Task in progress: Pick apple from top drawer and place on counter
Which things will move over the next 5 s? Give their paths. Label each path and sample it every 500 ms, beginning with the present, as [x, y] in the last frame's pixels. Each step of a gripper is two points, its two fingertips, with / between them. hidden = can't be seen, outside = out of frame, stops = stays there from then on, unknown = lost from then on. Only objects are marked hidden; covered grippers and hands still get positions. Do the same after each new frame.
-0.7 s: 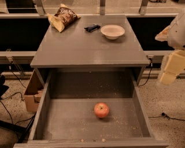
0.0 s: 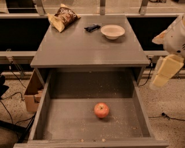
red apple: [101, 110] [101, 110] [101, 110] [101, 110] [101, 110] [101, 110] [101, 110] [101, 110] [101, 110] [101, 110] [98, 106]
robot gripper: [152, 88]/[153, 41] [130, 98]/[134, 56] [108, 108]/[115, 70] [91, 112]/[102, 79] [89, 108]/[103, 78] [91, 109]/[106, 80] [95, 116]/[108, 85] [98, 120]/[111, 89] [98, 121]/[109, 94] [96, 119]/[105, 99] [93, 114]/[99, 98]

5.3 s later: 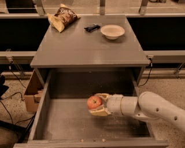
red apple: [95, 103] [86, 76] [78, 49] [68, 35] [59, 37] [58, 45] stops
robot gripper: [90, 111]/[95, 95] [81, 84]/[88, 67] [72, 57]/[80, 39] [62, 42]/[71, 26] [53, 42]/[61, 30] [53, 50]/[60, 38] [53, 52]/[60, 40] [53, 52]/[60, 39] [53, 54]/[62, 38] [53, 56]/[68, 33] [58, 43]/[75, 18]

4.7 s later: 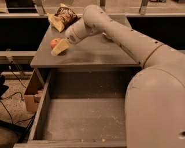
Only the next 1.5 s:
robot gripper: [52, 54]/[68, 30] [60, 38]/[78, 12] [68, 27]/[91, 3] [73, 21]/[100, 0]

